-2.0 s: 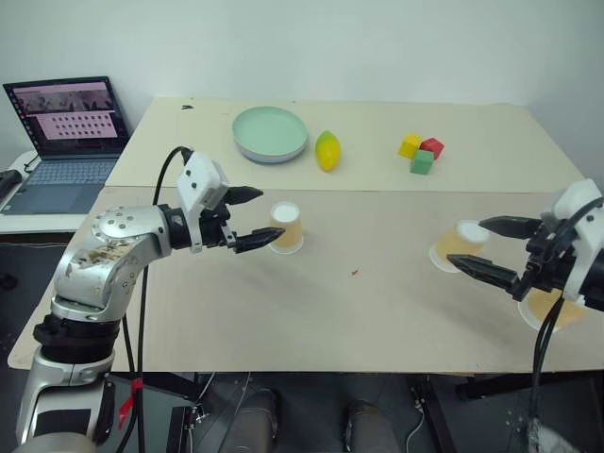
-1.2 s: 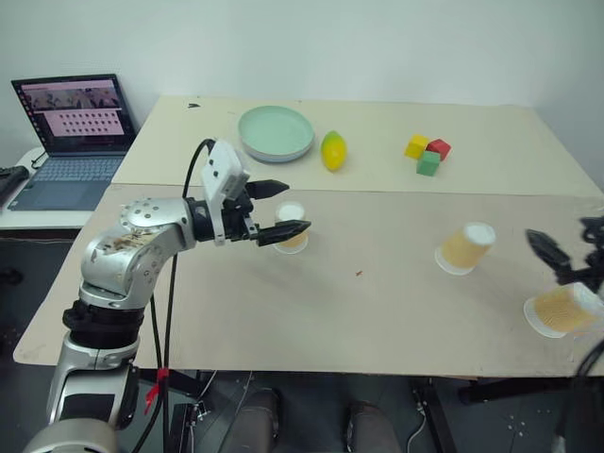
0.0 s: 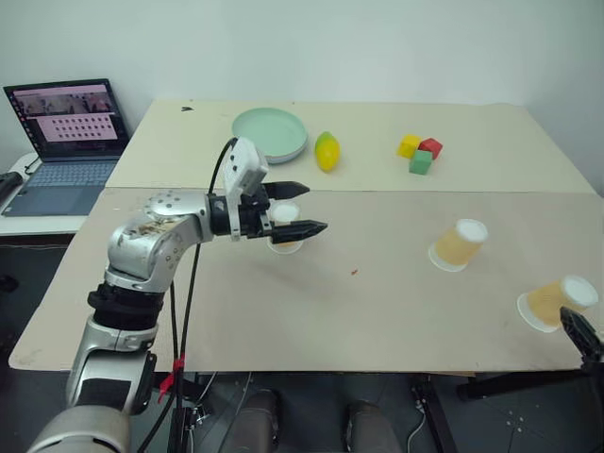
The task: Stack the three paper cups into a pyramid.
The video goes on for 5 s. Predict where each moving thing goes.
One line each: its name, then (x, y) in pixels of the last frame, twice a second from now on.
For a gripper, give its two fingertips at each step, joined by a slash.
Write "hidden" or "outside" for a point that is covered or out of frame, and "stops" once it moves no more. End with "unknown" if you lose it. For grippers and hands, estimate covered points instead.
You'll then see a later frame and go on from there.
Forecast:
orange and white paper cup: (557, 304) (558, 303) (554, 301) (540, 278) (486, 169) (388, 196) (351, 229) stops
right gripper: (602, 311)/(561, 307) (598, 310)/(553, 304) (587, 280)/(541, 278) (563, 252)/(531, 257) (501, 132)/(468, 153) (397, 163)/(369, 183) (357, 201)/(334, 217) (389, 184)/(363, 201) (452, 148)/(417, 167) (519, 176)/(478, 193) (493, 223)/(459, 232)

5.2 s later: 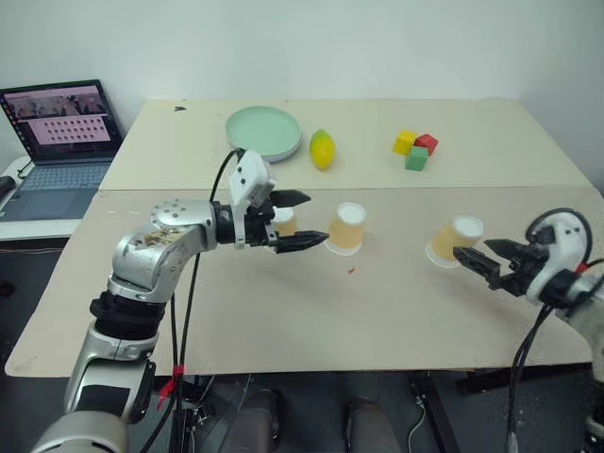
orange and white paper cup: (454, 242) (445, 235) (440, 231) (439, 225) (393, 230) (379, 233) (382, 233) (402, 234) (398, 245) (390, 242) (382, 240)
right gripper: (483, 242)/(452, 248) (468, 227)/(436, 235) (460, 215)/(429, 224) (456, 202)/(428, 212) (406, 205)/(381, 219) (392, 209)/(363, 226) (404, 210)/(372, 229) (461, 204)/(431, 220) (458, 209)/(428, 226) (442, 218)/(414, 235) (426, 227)/(400, 245)

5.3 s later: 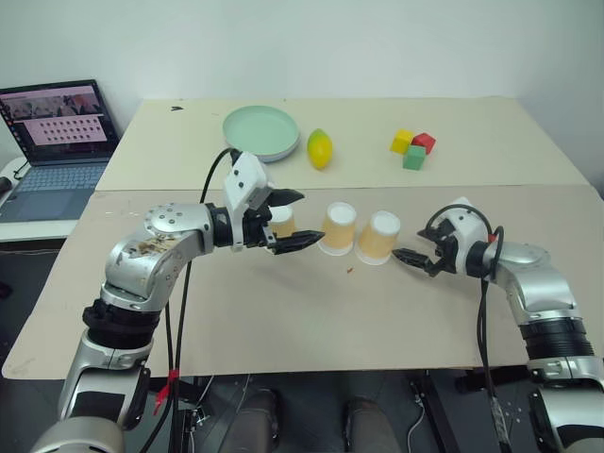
orange and white paper cup: (279, 227) (279, 227) (276, 228) (282, 226) (287, 226) (287, 226) (288, 226) (287, 195) (311, 162) (374, 160) (382, 189)
left gripper: (305, 195)/(326, 233) (304, 196)/(324, 234) (287, 196)/(308, 234) (236, 201)/(258, 235) (244, 218)/(270, 244) (272, 216)/(297, 242) (280, 201)/(307, 227) (280, 170)/(305, 193) (303, 135)/(328, 157) (371, 127)/(394, 156) (383, 156)/(403, 188)
right gripper: (416, 233)/(392, 251) (465, 230)/(435, 248) (476, 203)/(446, 227) (406, 211)/(392, 246) (409, 193)/(390, 225) (422, 180)/(398, 215) (431, 181)/(406, 214) (434, 182)/(408, 214) (432, 190)/(405, 222) (431, 207)/(400, 236) (440, 207)/(406, 234)

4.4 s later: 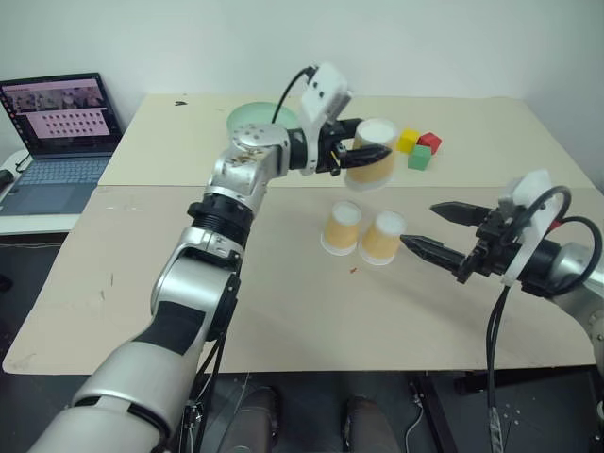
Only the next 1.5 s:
orange and white paper cup: (372, 155) (380, 183) (378, 198) (379, 202)
left gripper: (369, 122)/(393, 150) (381, 150)/(401, 182) (380, 165)/(398, 196) (382, 166)/(400, 199)
right gripper: (429, 208)/(399, 237) (438, 207)/(405, 235) (444, 206)/(410, 233) (448, 205)/(412, 231)

